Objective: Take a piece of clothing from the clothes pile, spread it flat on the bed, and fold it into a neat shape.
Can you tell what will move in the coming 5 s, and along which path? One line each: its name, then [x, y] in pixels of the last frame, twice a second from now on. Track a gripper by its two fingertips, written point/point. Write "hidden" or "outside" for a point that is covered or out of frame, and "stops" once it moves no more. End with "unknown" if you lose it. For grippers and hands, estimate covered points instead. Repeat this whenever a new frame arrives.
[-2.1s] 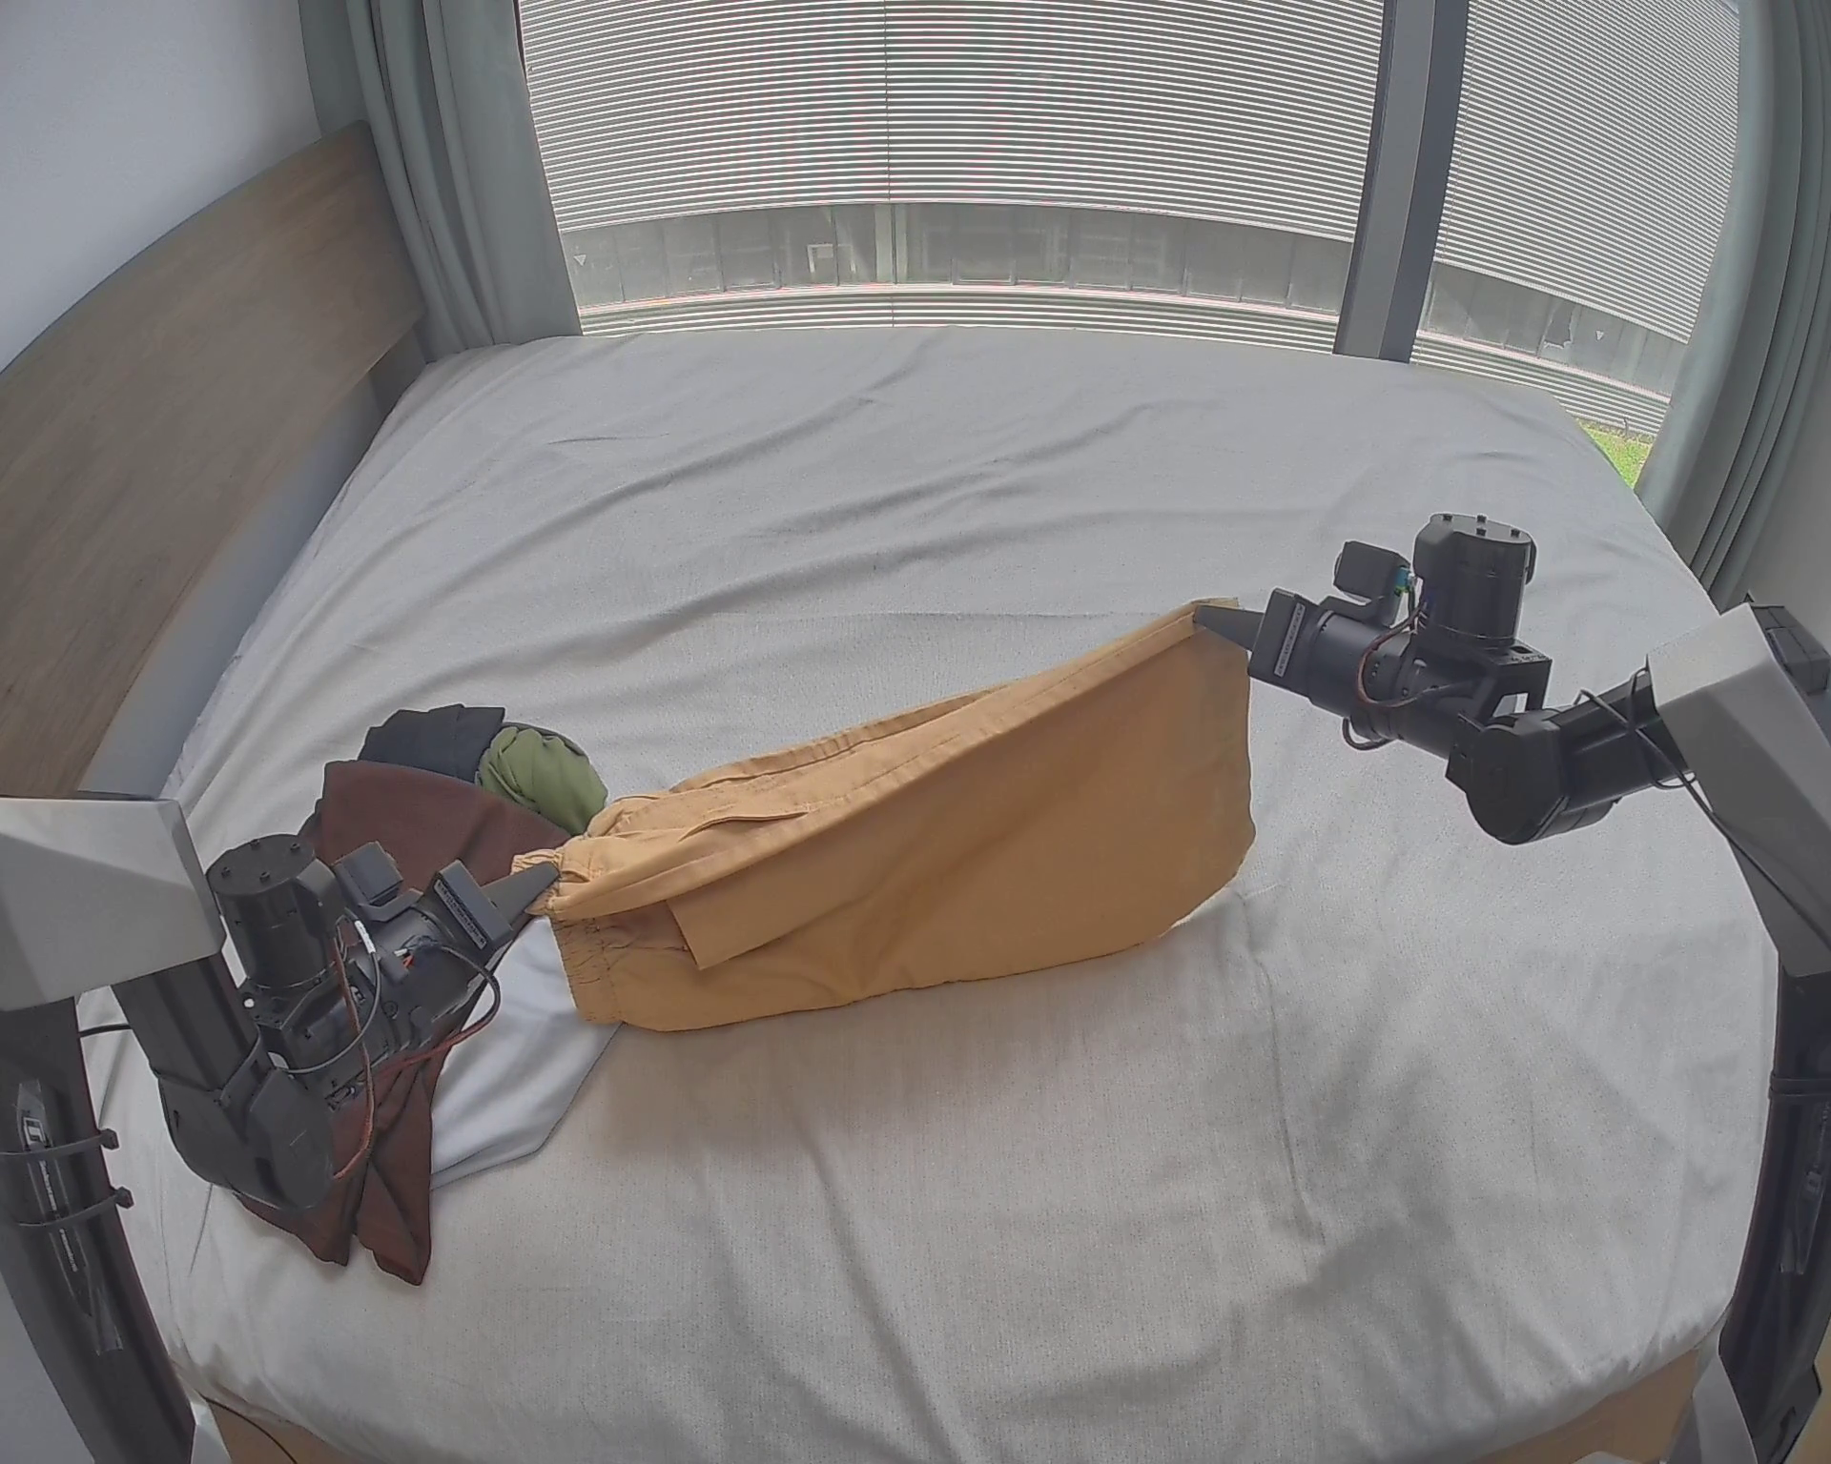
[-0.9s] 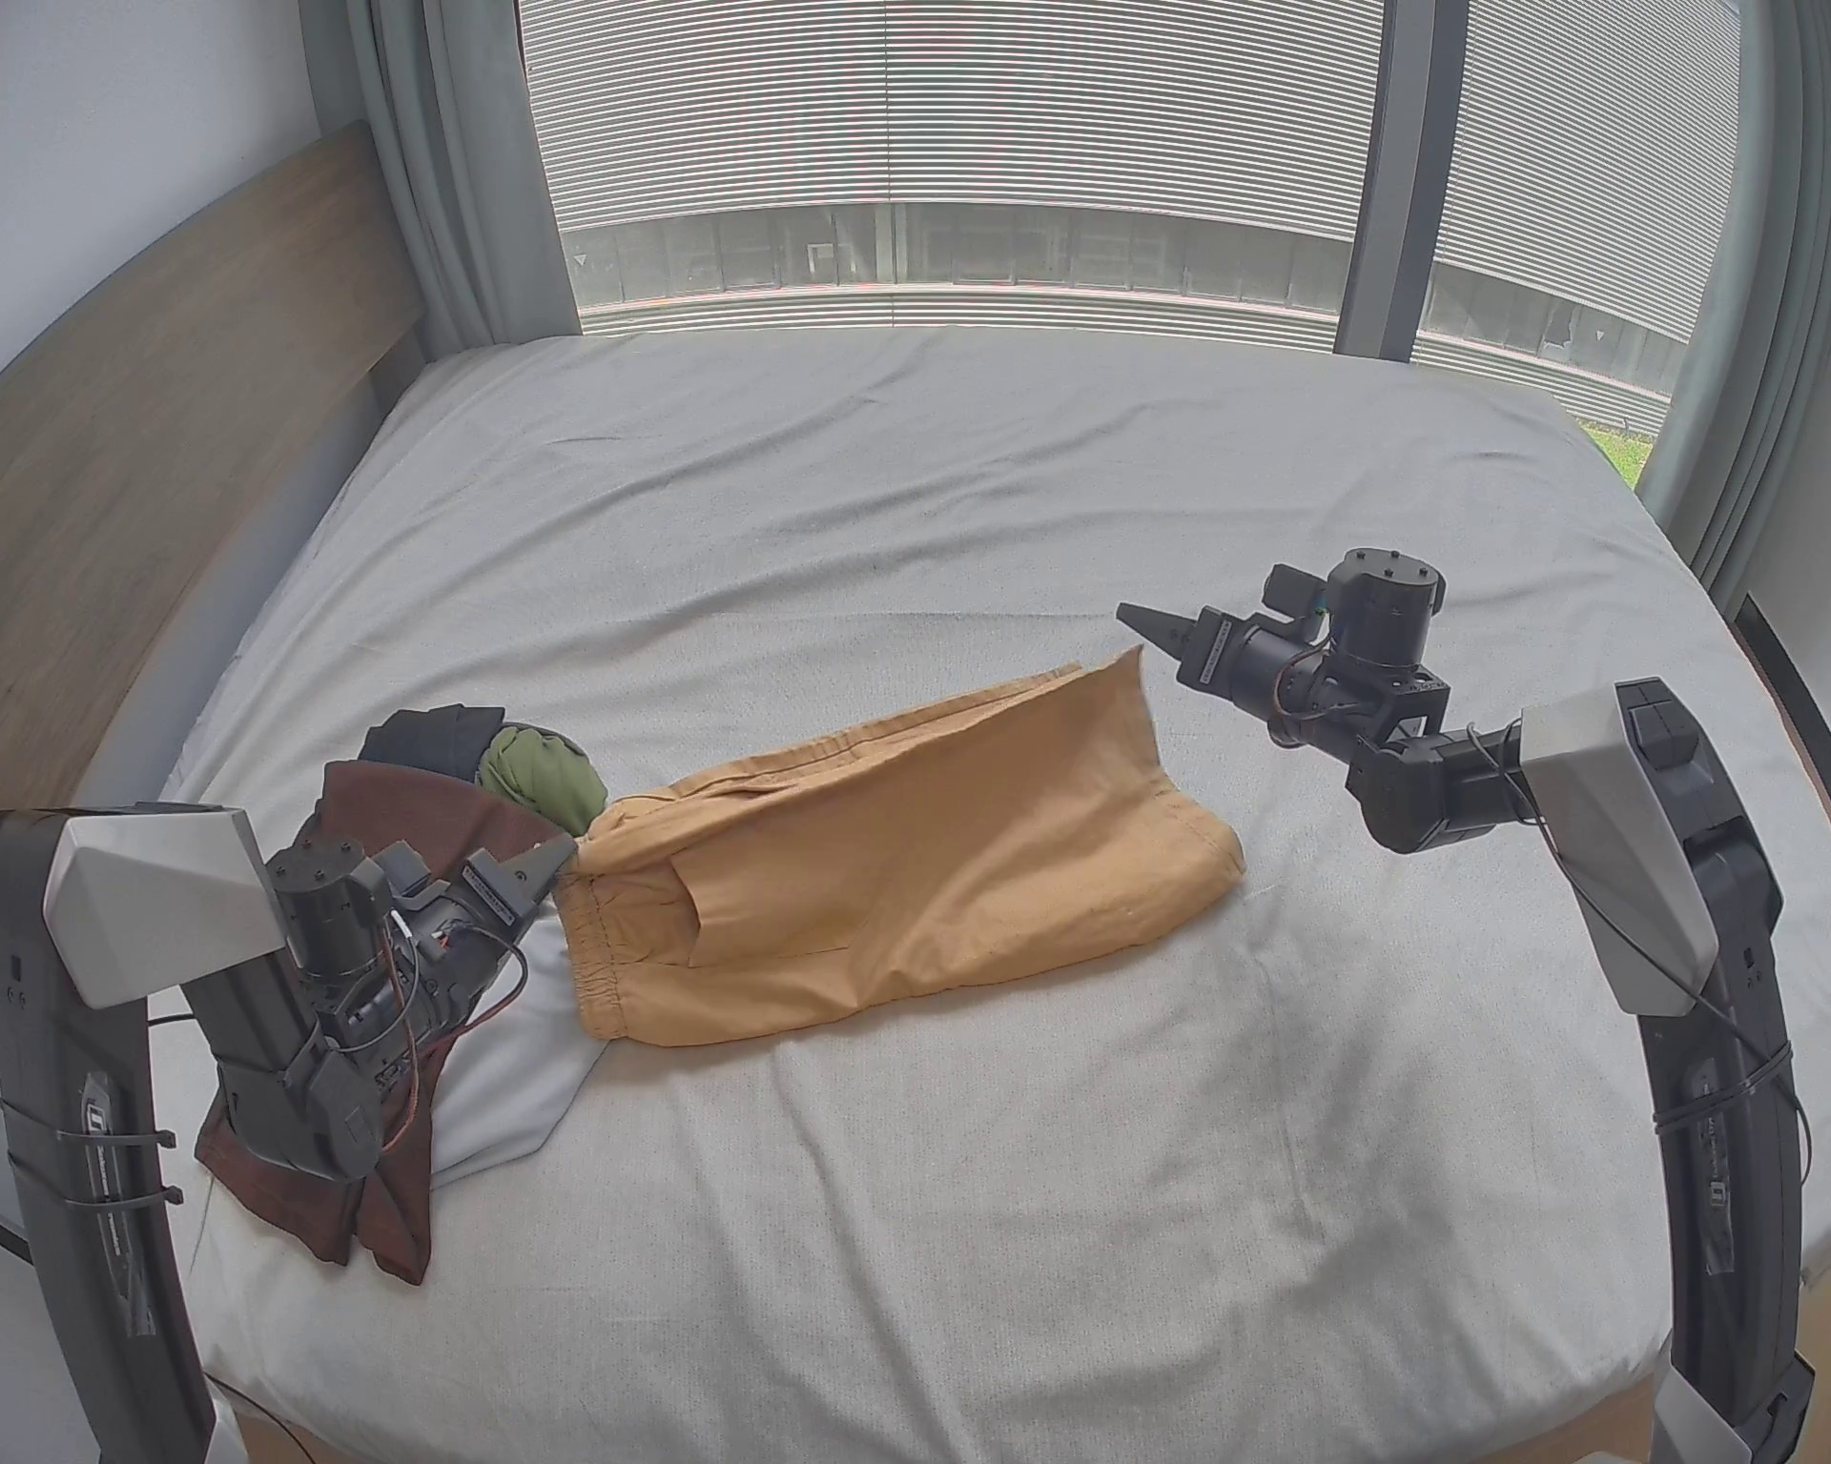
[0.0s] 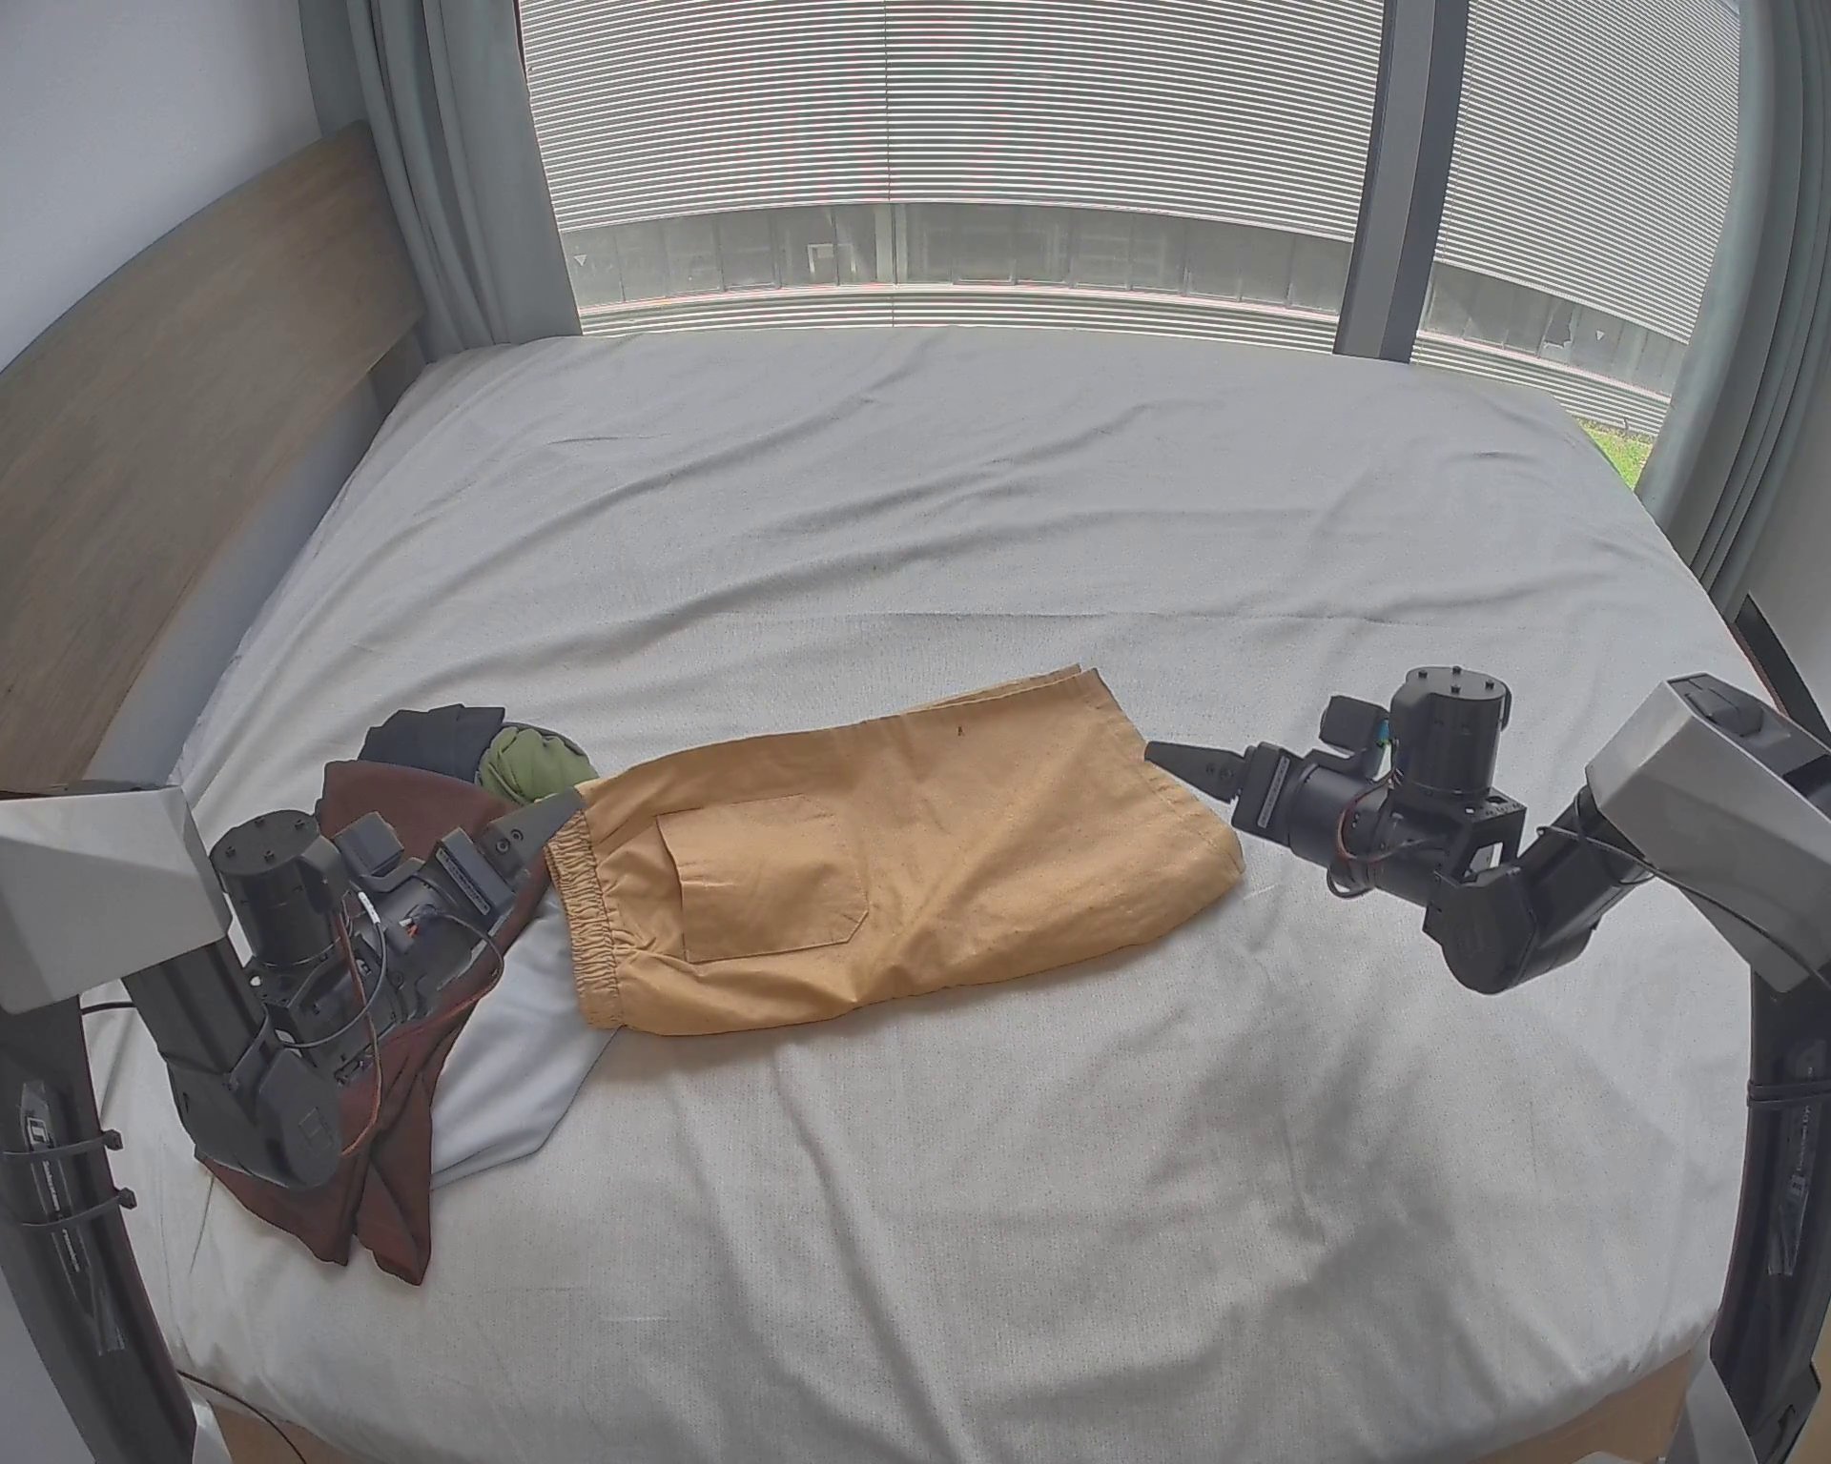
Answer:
tan shorts: [884, 858] [884, 858] [884, 858] [884, 858] [884, 858] [887, 859] [889, 860] [936, 906] [1002, 977] [1020, 997] [1021, 998]
robot's left gripper: [521, 868]/[574, 799] [543, 911]/[612, 862] [548, 926]/[618, 879] [544, 925]/[614, 877] [540, 921]/[610, 873] [541, 920]/[610, 872] [543, 926]/[613, 878] [545, 930]/[614, 882] [549, 934]/[619, 886] [588, 979]/[662, 935] [609, 1011]/[684, 968]
robot's right gripper: [1153, 745]/[1230, 775] [1142, 837]/[1220, 870] [1139, 879]/[1216, 912] [1087, 920]/[1162, 955] [1034, 878]/[1112, 914] [999, 861]/[1076, 898] [1054, 894]/[1060, 896] [1100, 947]/[1107, 949] [1201, 1043]/[1207, 1044] [1205, 1057]/[1225, 1058] [1162, 1122]/[1260, 1120]

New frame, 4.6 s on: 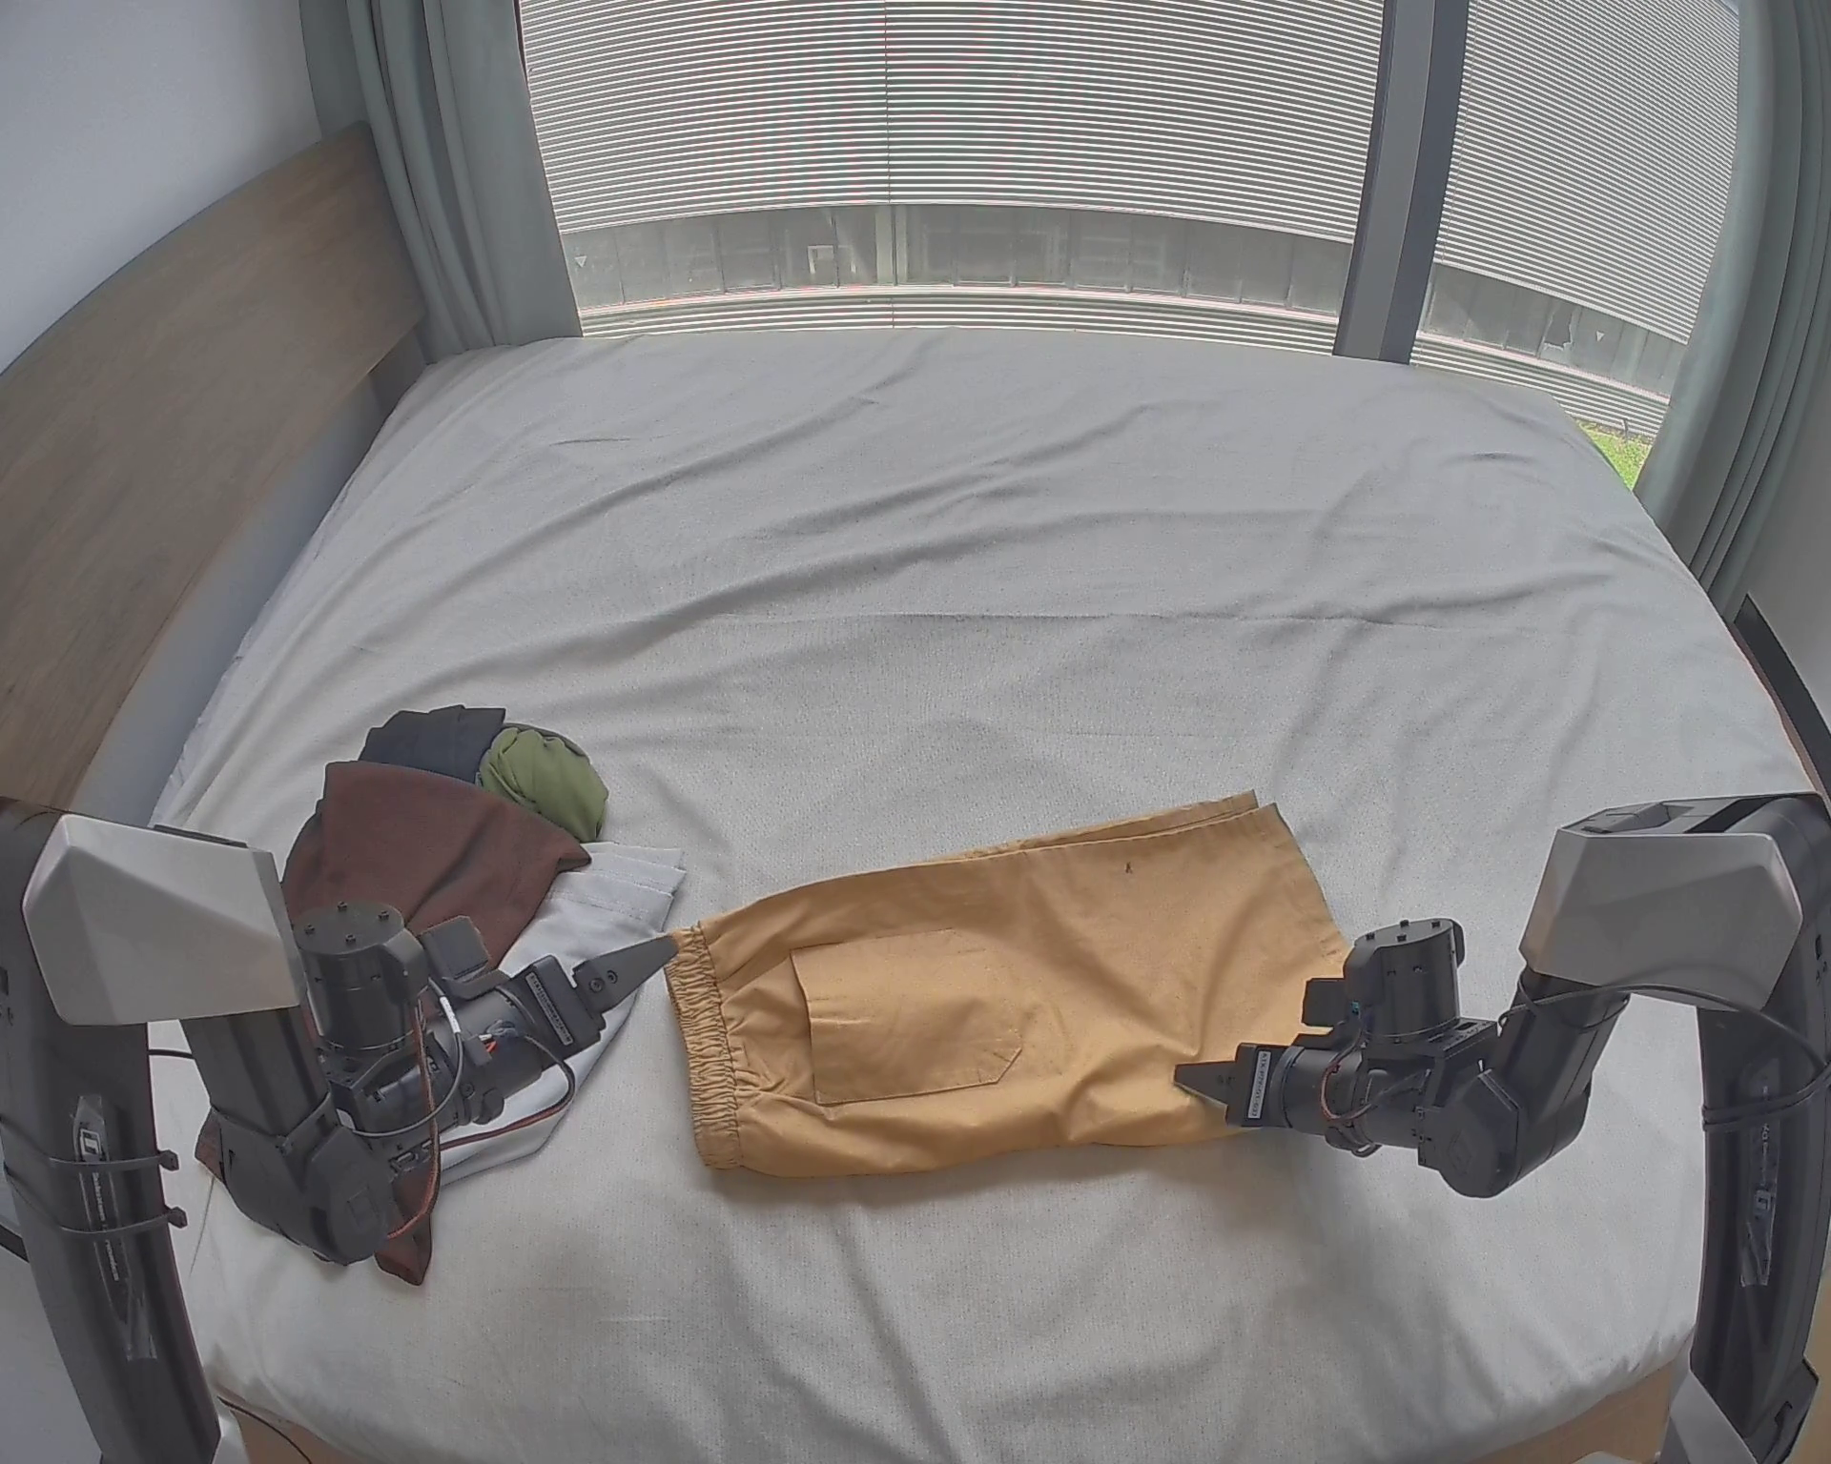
tan shorts: [1021, 998] [1021, 998] [1021, 998] [1021, 998] [1021, 998] [1021, 998] [1021, 998] [1012, 999] [973, 1003] [910, 1009] [893, 1015]
robot's left gripper: [594, 986]/[669, 943] [614, 1014]/[688, 970] [635, 1041]/[711, 998] [673, 1082]/[752, 1041] [693, 1075]/[773, 1034] [713, 1055]/[788, 1009] [734, 1041]/[786, 1006] [753, 1021]/[761, 1013] [677, 1002]/[685, 994] [597, 999]/[604, 990] [588, 996]/[595, 989]
robot's right gripper: [1187, 1064]/[1240, 1067] [1161, 1142]/[1261, 1138] [1169, 1120]/[1273, 1110] [1133, 954]/[1229, 974] [1146, 915]/[1236, 941] [1148, 912]/[1236, 940] [1148, 913]/[1236, 941] [1148, 915]/[1236, 942] [1158, 912]/[1246, 940] [1149, 924]/[1238, 951] [1135, 935]/[1225, 960]

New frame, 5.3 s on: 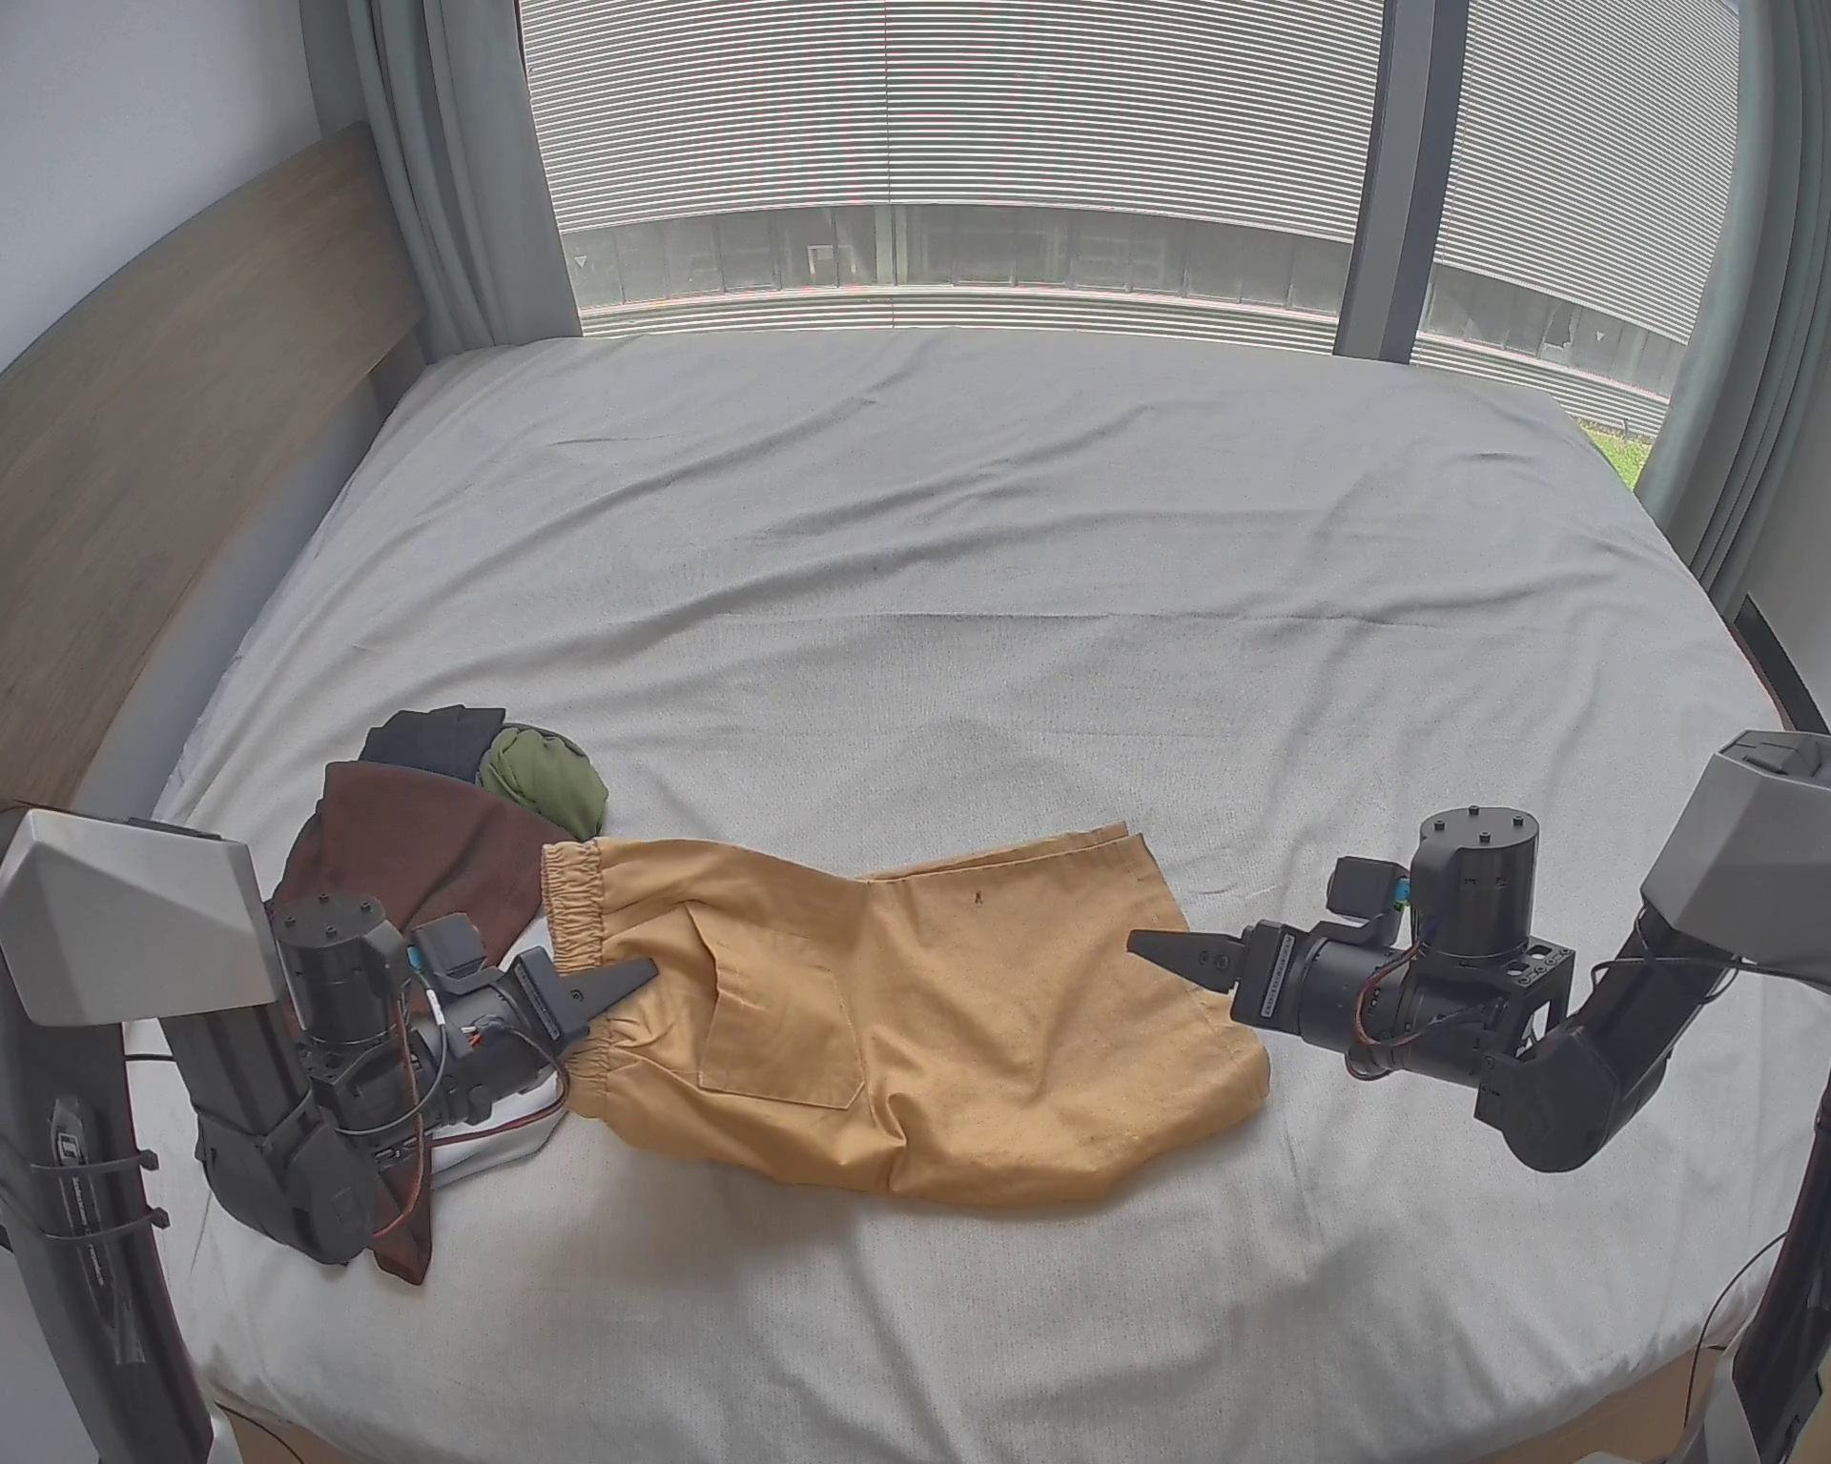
tan shorts: [915, 1018] [967, 1004] [1003, 1001] [1024, 1003] [1038, 1006] [1047, 1009] stops
robot's left gripper: [642, 973]/[649, 966] [776, 929]/[784, 922] [863, 912]/[872, 905] [949, 910]/[958, 903] [1017, 912]/[1026, 904] [1068, 930]/[1077, 922] [1077, 951]/[1111, 924] [1040, 957]/[1117, 903] [953, 962]/[1023, 910] [755, 969]/[812, 929] [611, 1001]/[683, 1029]
robot's right gripper: [1136, 933]/[1226, 958] [1152, 904]/[1239, 930] [1191, 873]/[1273, 905] [1218, 851]/[1297, 887] [1236, 839]/[1312, 877] [1244, 832]/[1319, 871] [1246, 832]/[1322, 871] [1245, 836]/[1320, 874] [1236, 858]/[1312, 896] [1230, 879]/[1307, 915] [1218, 913]/[1297, 947]

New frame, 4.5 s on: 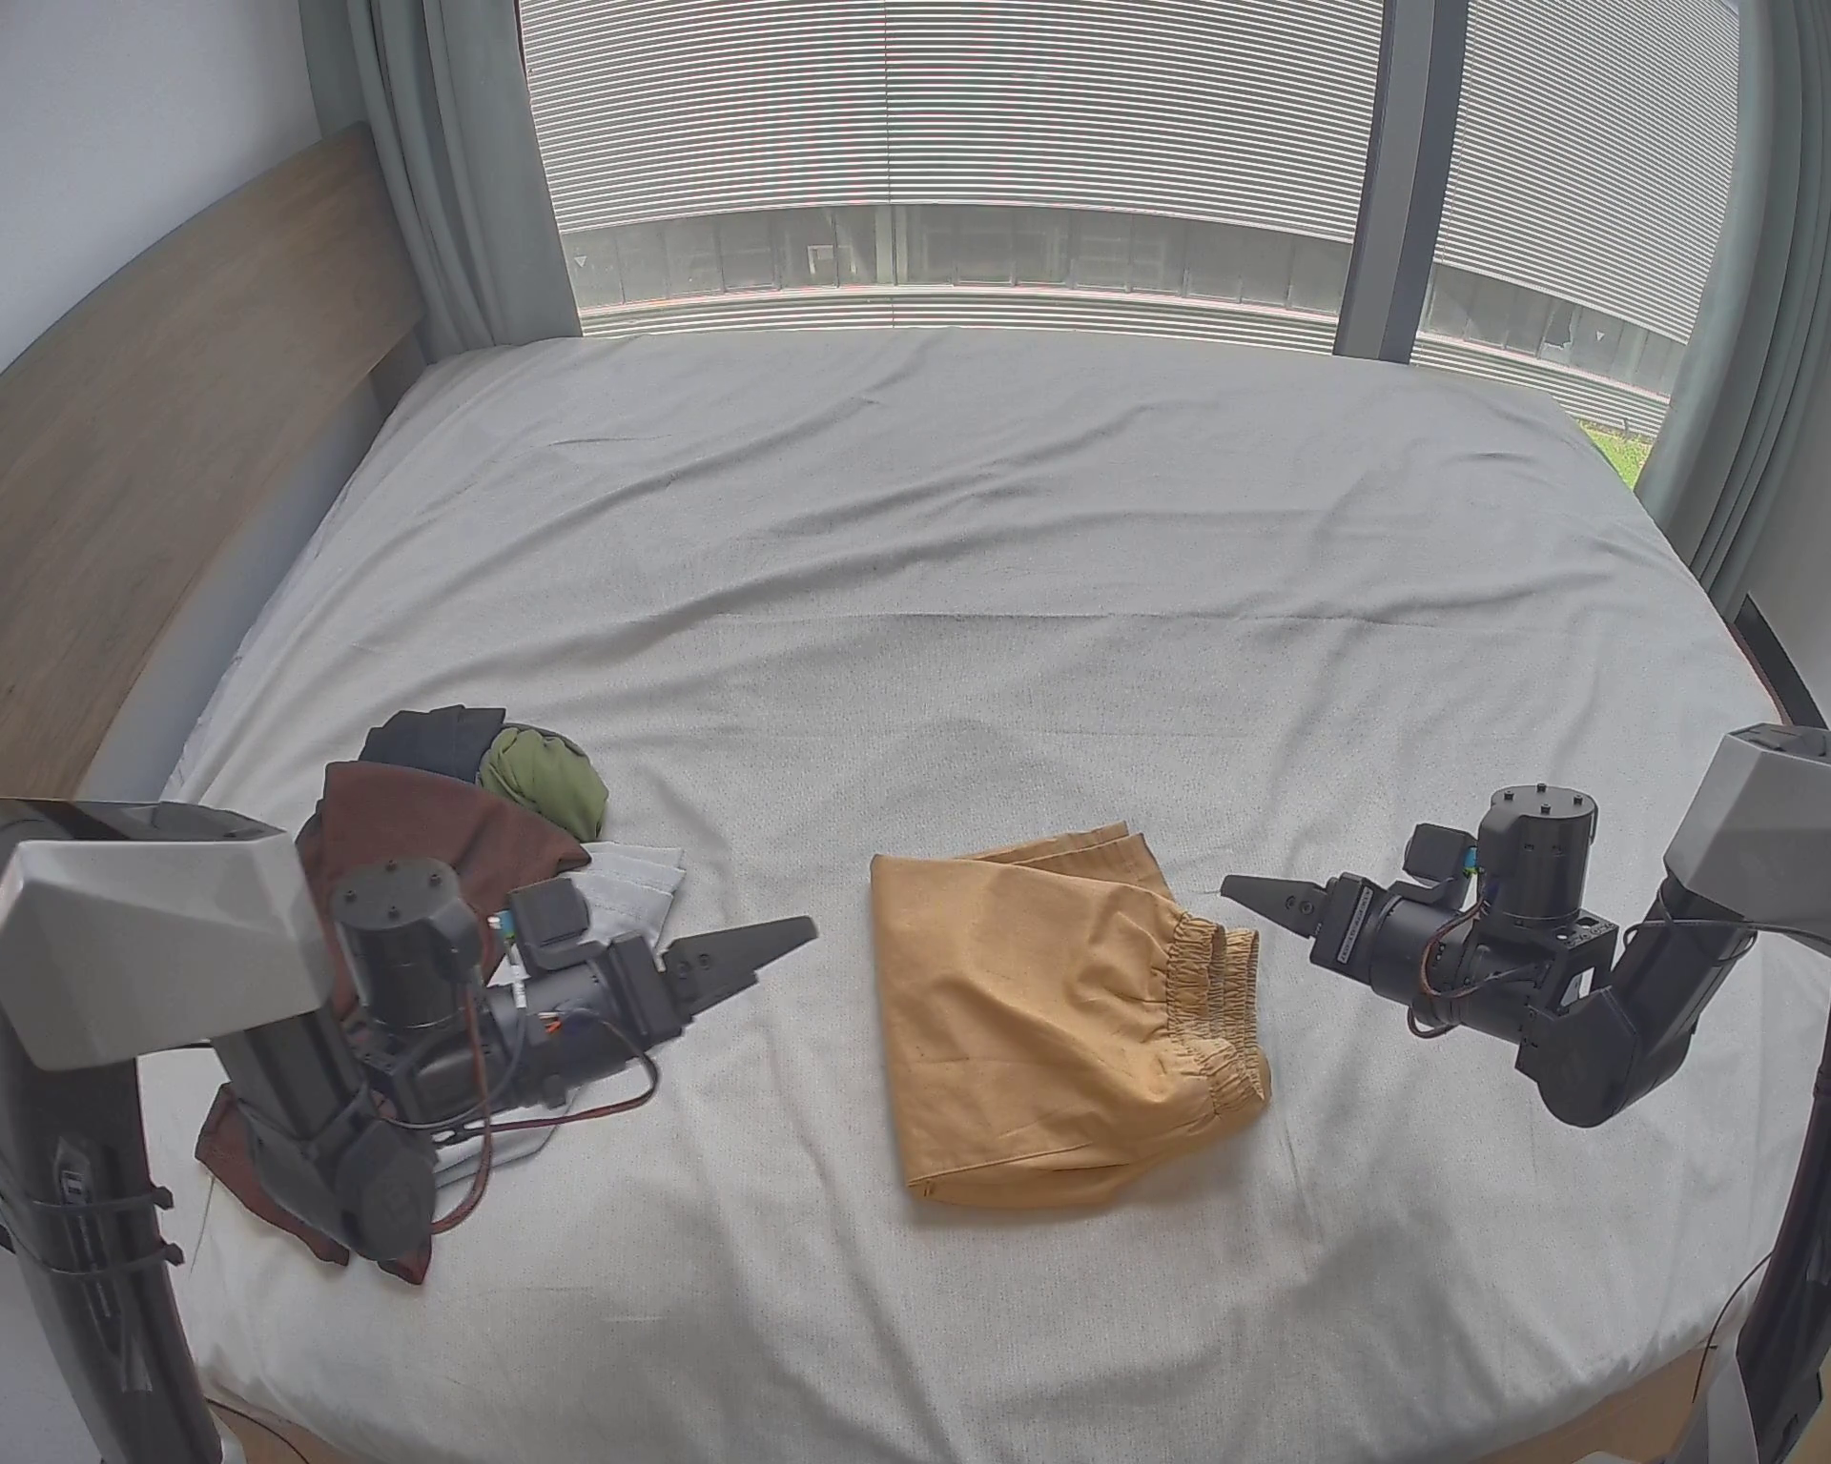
tan shorts: [1056, 1021] [1056, 1021] [1056, 1021] [1056, 1021] [1056, 1021] [1056, 1021] [1044, 1014] [1032, 1008] [1024, 986] [1007, 941] [978, 869]
robot's left gripper: [755, 969]/[812, 929] [611, 1001]/[683, 1029] [598, 1058]/[671, 1102] [602, 1074]/[675, 1117] stops
robot's right gripper: [1230, 879]/[1307, 915] [1218, 913]/[1297, 947] [1208, 994]/[1290, 1028] [1158, 1030]/[1237, 1073] [1137, 1044]/[1217, 1085] [1120, 1040]/[1200, 1079] [1127, 1045]/[1147, 1053] [1102, 1011]/[1120, 1017] [1094, 953]/[1111, 958] [1053, 874]/[1069, 879] [1024, 778]/[1040, 786]

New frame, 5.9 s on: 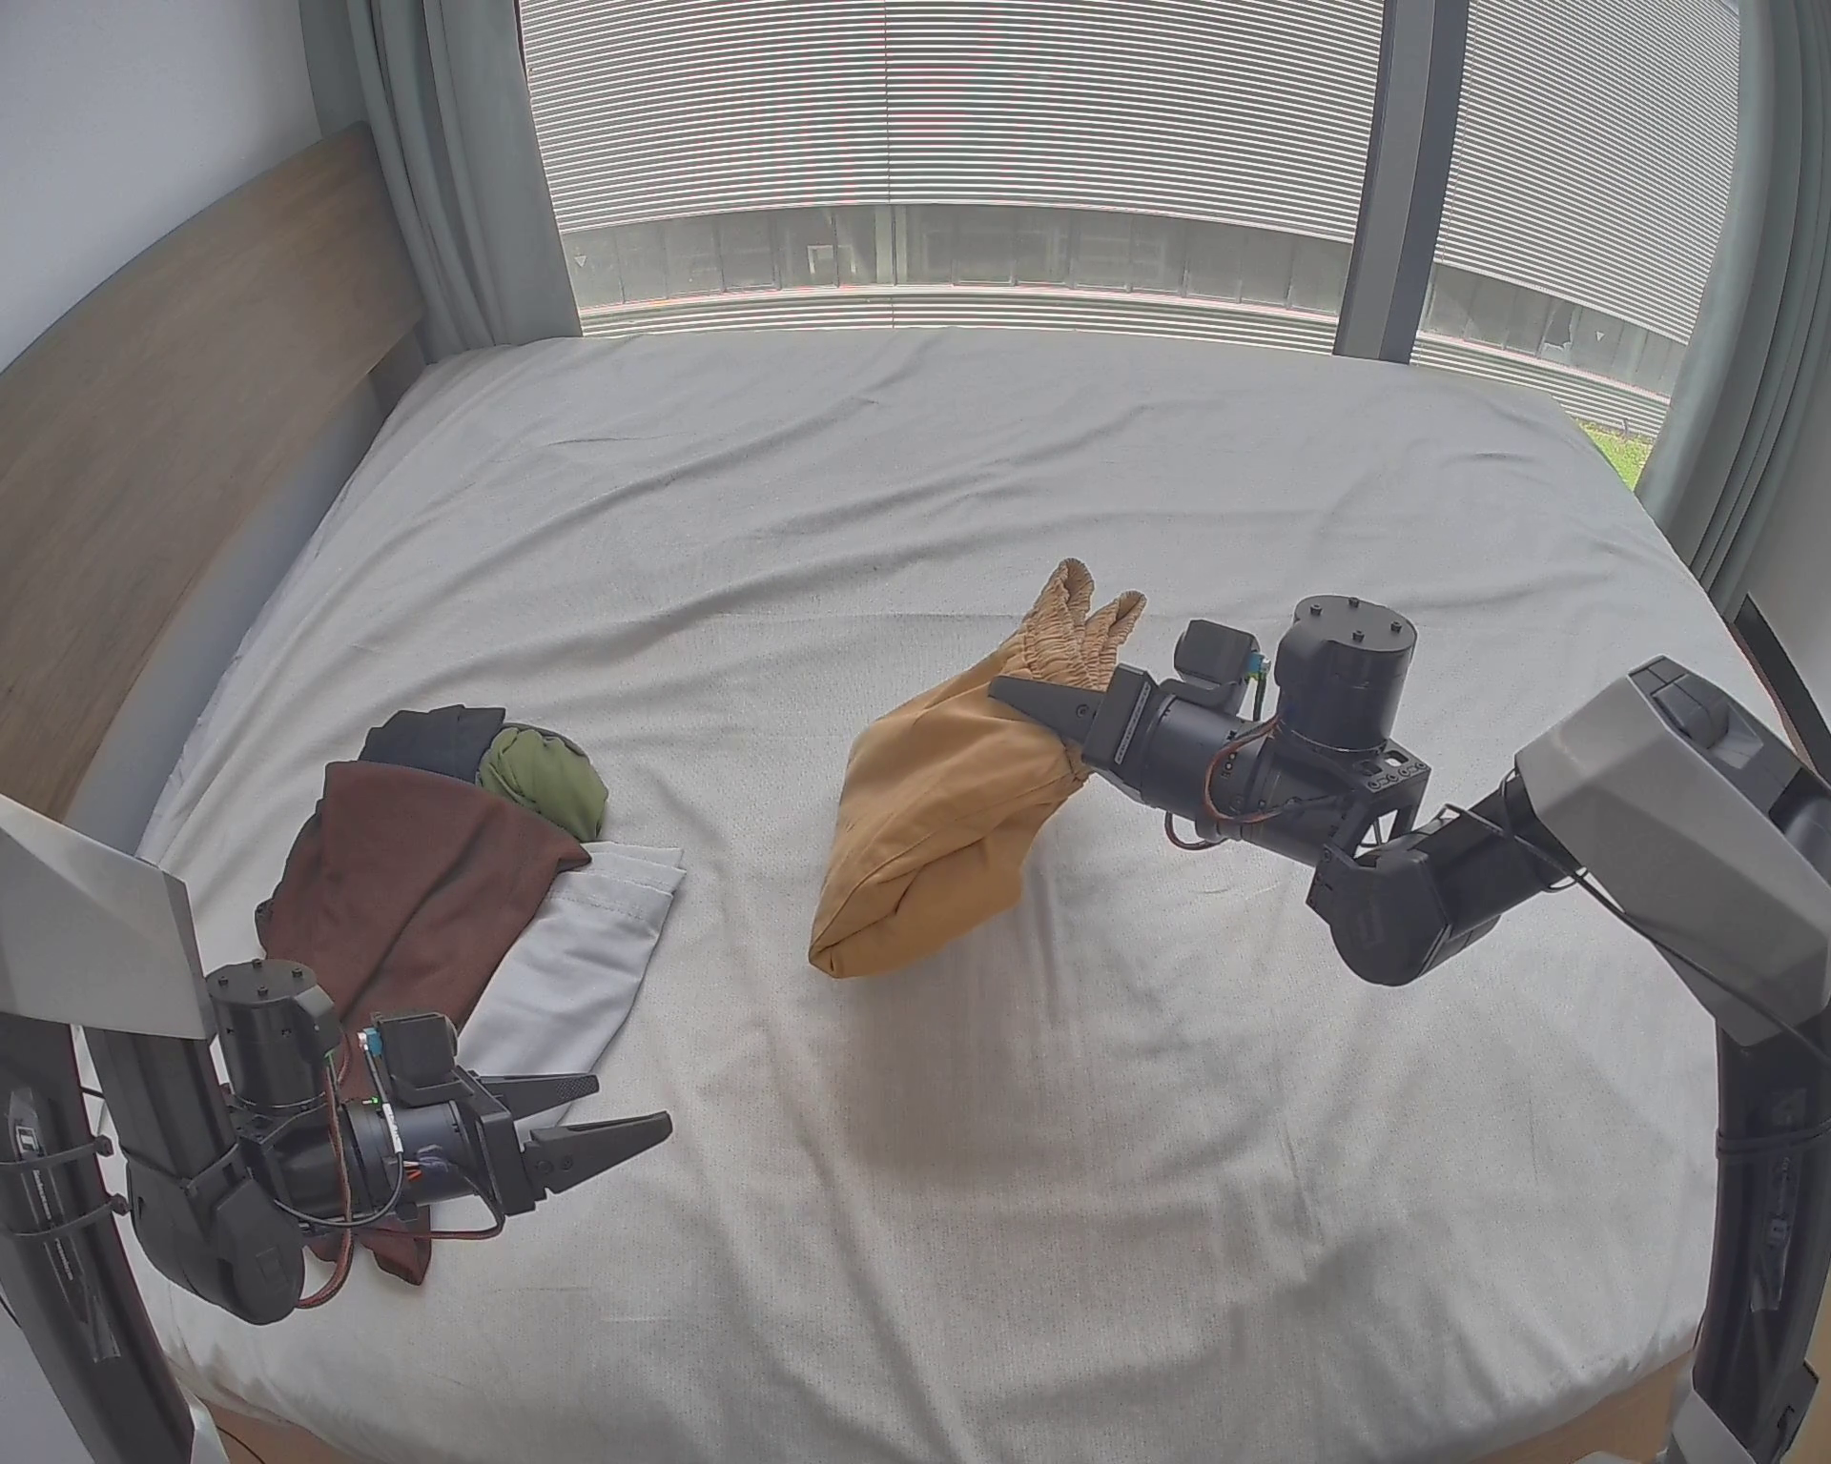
tan shorts: [950, 786] [935, 755] [918, 795] [940, 841] [957, 870] [968, 873] stops
robot's left gripper: [594, 1079]/[663, 1122] [594, 1080]/[663, 1123] [587, 1083]/[655, 1128] [589, 1091]/[656, 1136] [589, 1092]/[657, 1137] [589, 1090]/[656, 1135] [588, 1088]/[656, 1133] [583, 1084]/[650, 1128] [582, 1083]/[649, 1127] [570, 1003]/[637, 1058] [548, 921]/[589, 1017]
robot's right gripper: [998, 680]/[1014, 692] [980, 651]/[996, 663] [956, 701]/[973, 711] [1014, 834]/[1030, 842] [1028, 853]/[1055, 865] [1097, 805]/[1165, 837] [1040, 730]/[1111, 762] [981, 857]/[1058, 875] [991, 893]/[1068, 907] [1067, 704]/[1145, 731] [1418, 651]/[1470, 658]

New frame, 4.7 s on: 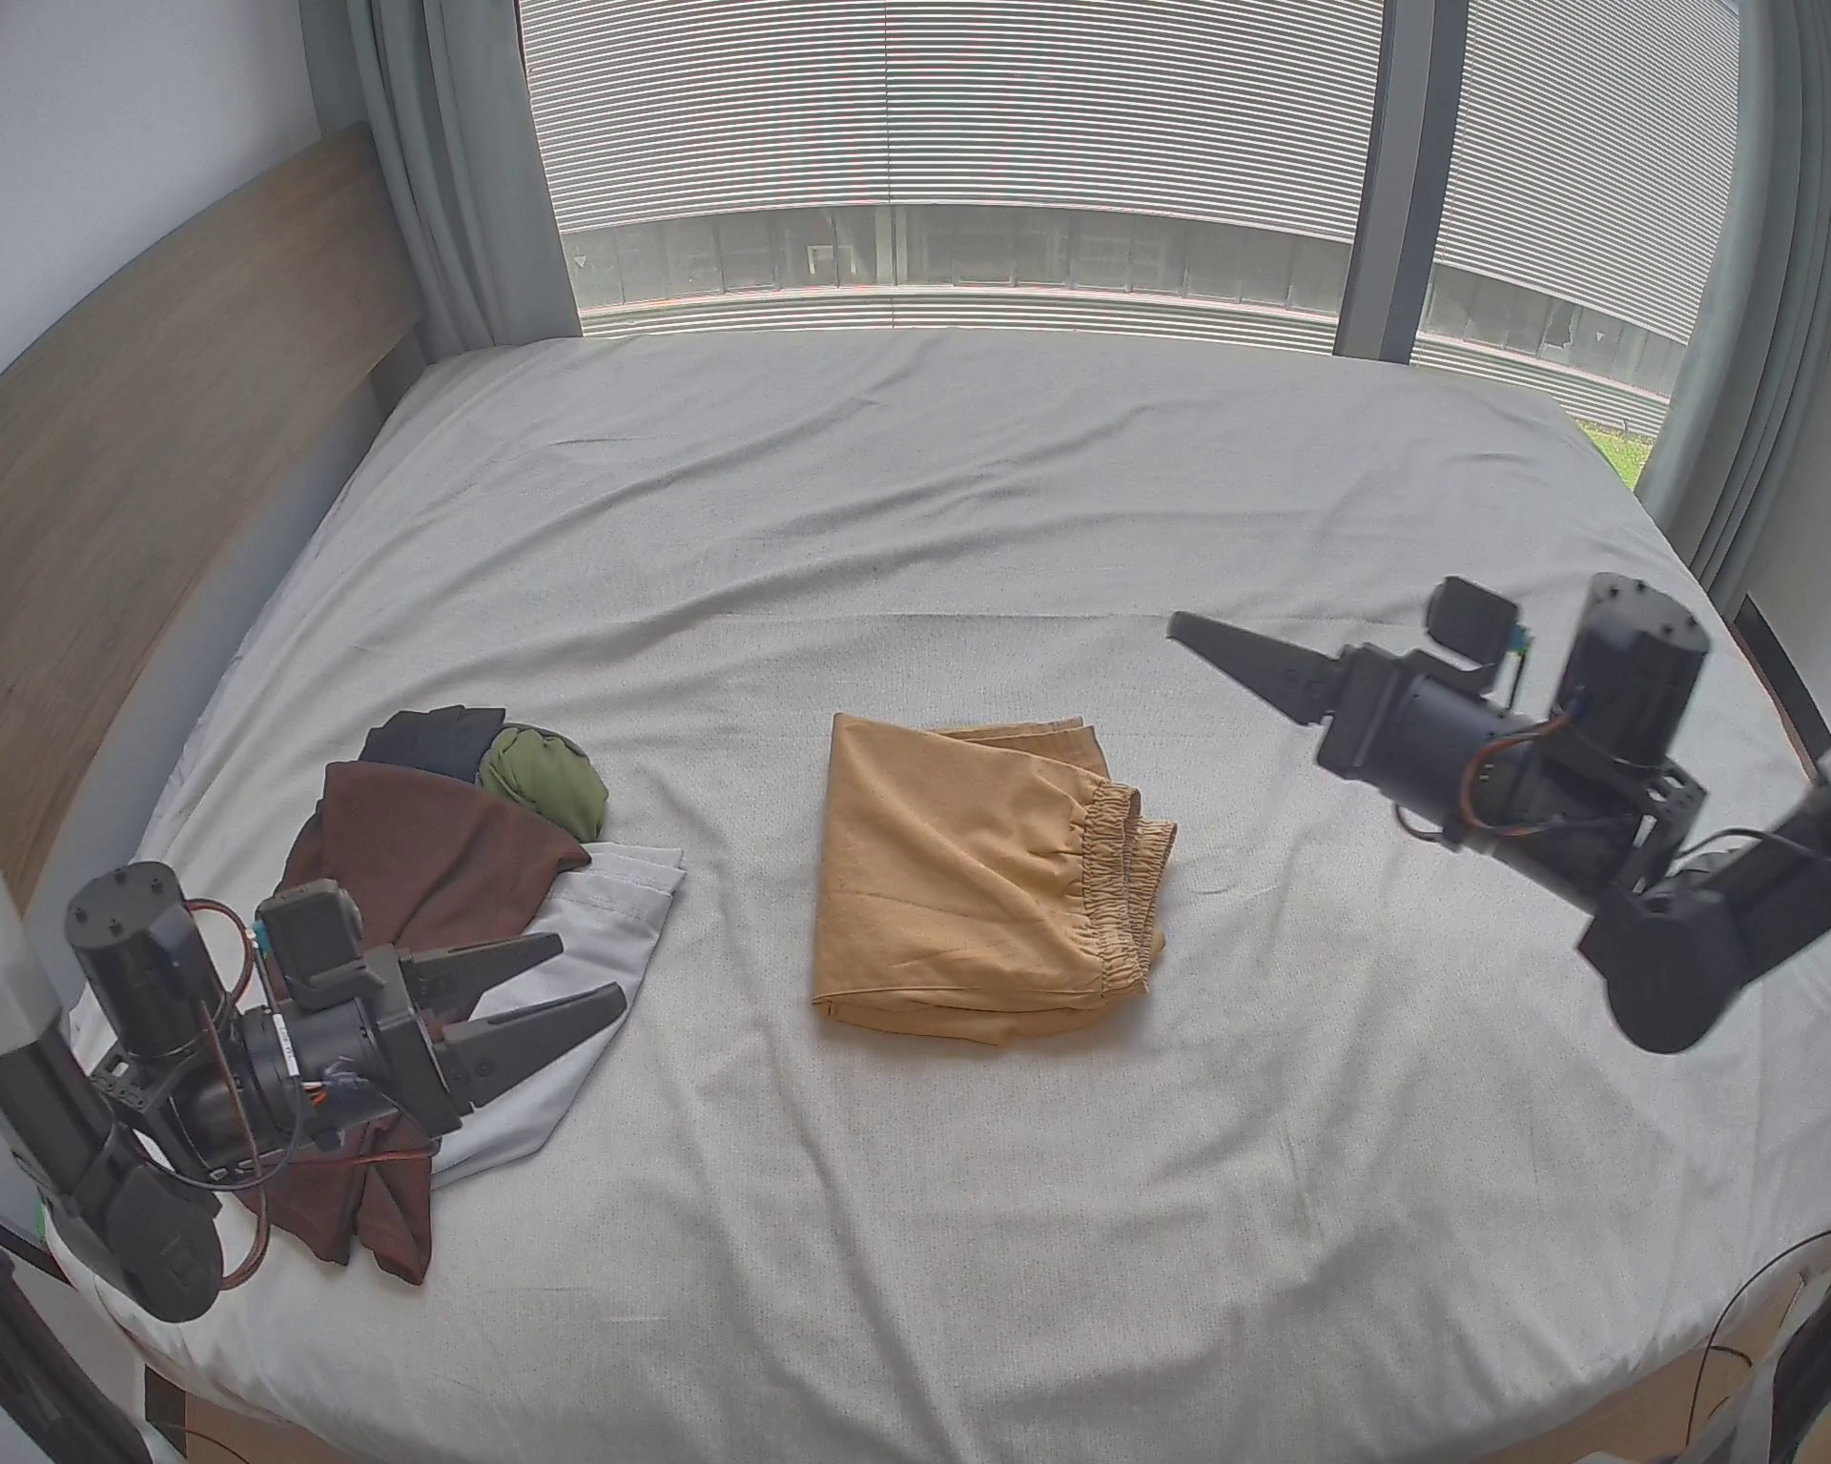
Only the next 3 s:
robot's left gripper: [555, 942]/[615, 1001] [515, 951]/[551, 1070] [389, 1127]/[408, 1288] [264, 1310]/outside [171, 1263]/outside [120, 1228]/[247, 1349] [86, 1226]/[218, 1306]
robot's right gripper: [1178, 618]/[1252, 647] [1587, 727]/[1611, 709] [1782, 982]/[1788, 906] [1777, 1205]/[1813, 1095] [1774, 1174]/outside [1735, 1213]/[1829, 1147] [1731, 1217]/[1826, 1153]

